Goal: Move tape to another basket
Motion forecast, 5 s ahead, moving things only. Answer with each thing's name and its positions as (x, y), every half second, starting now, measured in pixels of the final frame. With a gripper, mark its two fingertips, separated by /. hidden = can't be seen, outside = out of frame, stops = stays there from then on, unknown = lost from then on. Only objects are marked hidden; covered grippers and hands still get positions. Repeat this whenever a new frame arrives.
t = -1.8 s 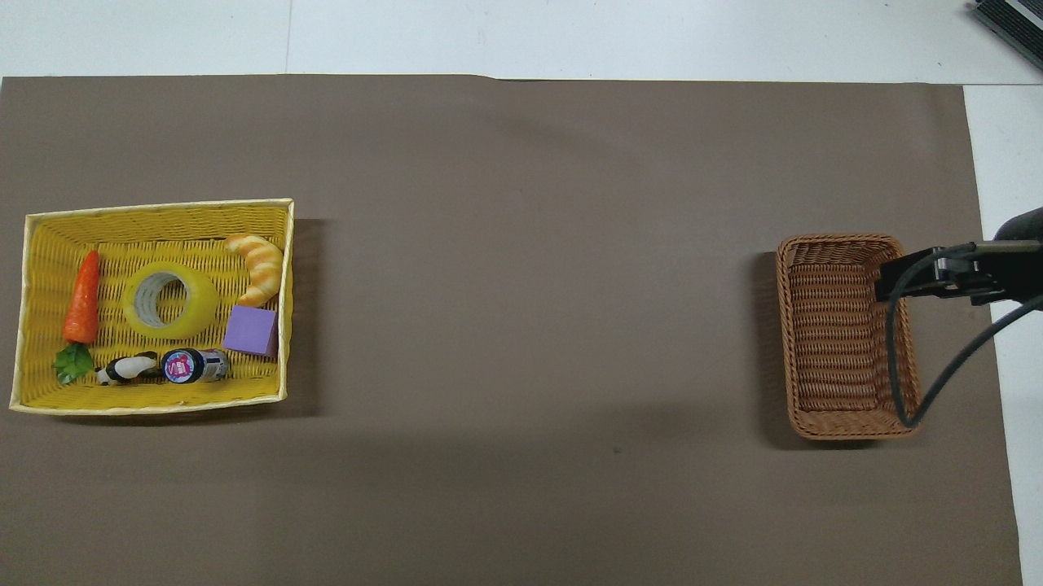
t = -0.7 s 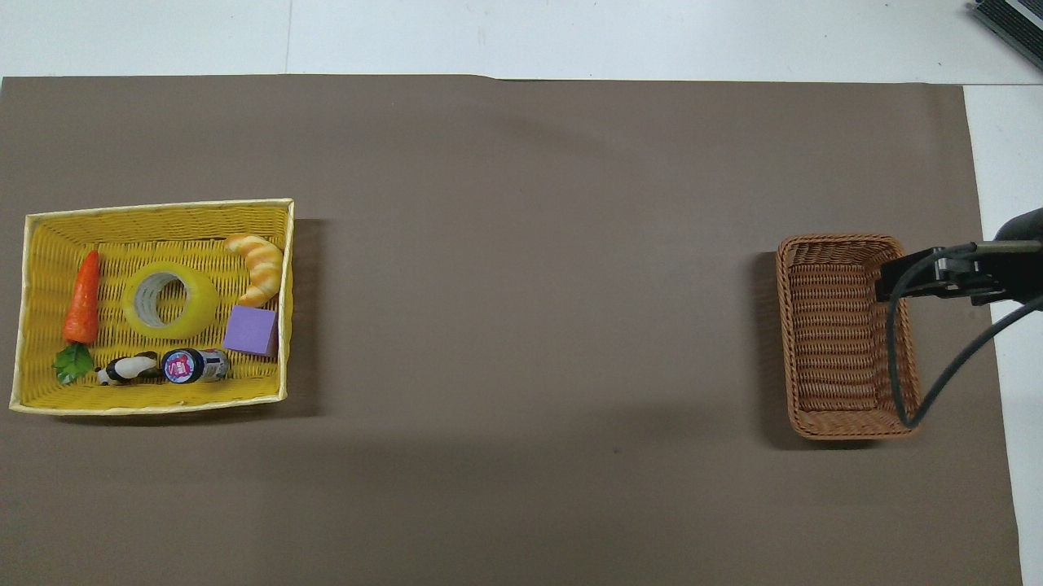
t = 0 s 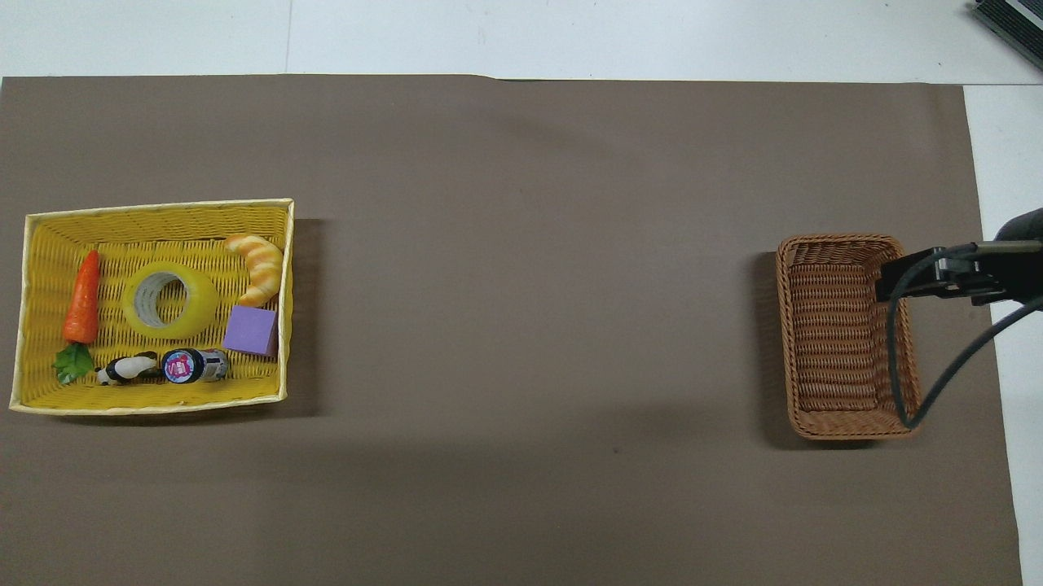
yellow tape roll: (169, 300) (169, 300) (169, 300) (169, 300) (169, 300) (169, 300) (169, 300) (169, 298) (165, 278) (166, 249) (196, 230)
robot's left gripper: outside outside outside (52, 294)/outside (103, 294)/(33, 286) (137, 299)/(75, 294) (153, 300)/(94, 296) (136, 299)/(122, 298) (126, 274)/(111, 272) (120, 238)/(105, 236) (212, 226)/(198, 225)
robot's right gripper: (971, 295)/(883, 291) (971, 295)/(883, 291) (971, 295)/(883, 291) (971, 295)/(883, 291) (973, 295)/(885, 291) (976, 296)/(887, 291) (974, 296)/(886, 292) (961, 296)/(874, 293) (921, 298)/(841, 295) (840, 303)/(774, 295) (744, 314)/(690, 301)

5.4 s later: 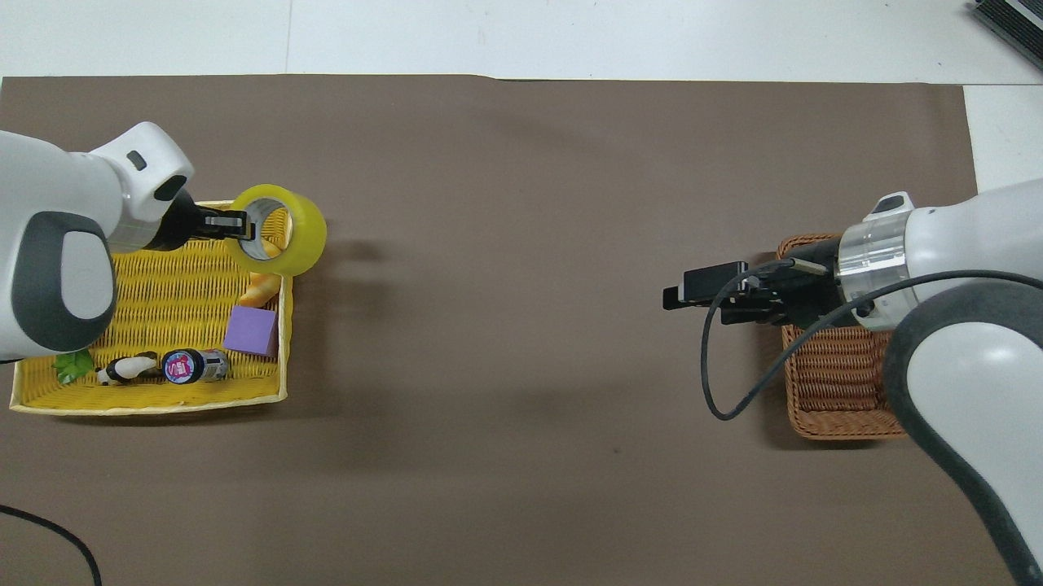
yellow tape roll: (277, 230) (366, 271) (472, 327) (483, 343) (486, 343) (489, 340) (492, 340) (495, 343) (496, 344) (521, 337) (605, 318)
robot's left gripper: (301, 239)/(288, 240) (404, 292)/(391, 293) (443, 328)/(430, 328) (457, 346)/(444, 346) (457, 341)/(443, 341) (458, 339)/(445, 339) (460, 331)/(443, 331) (476, 309)/(424, 310) (449, 288)/(386, 288) (299, 226)/(217, 217) (98, 226)/outside
robot's right gripper: (667, 324)/(621, 310) (562, 343)/(518, 332) (540, 350)/(496, 335) (530, 358)/(486, 343) (521, 357)/(487, 346) (515, 355)/(488, 346) (517, 357)/(490, 348) (516, 359)/(490, 350) (516, 357)/(491, 349) (536, 339)/(511, 329) (627, 328)/(602, 322)

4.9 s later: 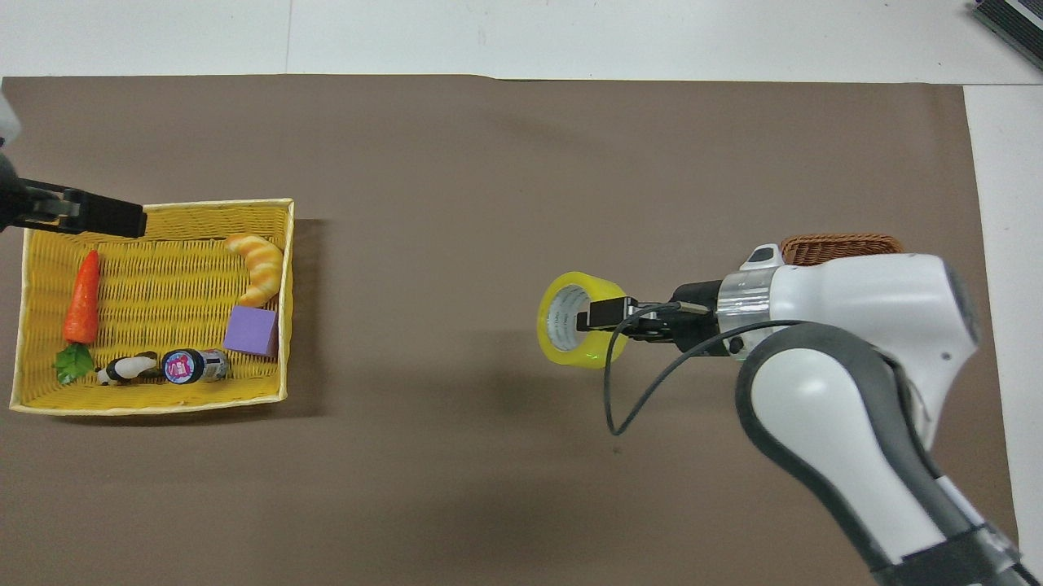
yellow tape roll: (582, 321) (688, 309) (770, 303) (903, 321) (892, 339) (870, 342) (857, 345) stops
robot's left gripper: (136, 214)/(35, 200) (43, 242)/outside (9, 239)/outside stops
robot's right gripper: (598, 332)/(574, 325) (750, 315)/(723, 309) (869, 311)/(836, 310) (926, 323)/(888, 327) (902, 347)/(868, 348) (878, 351)/(846, 351) (897, 346)/(840, 348) (948, 313)/(880, 314) (968, 293)/(890, 285) (1004, 294)/(915, 287) (993, 293)/(903, 285)

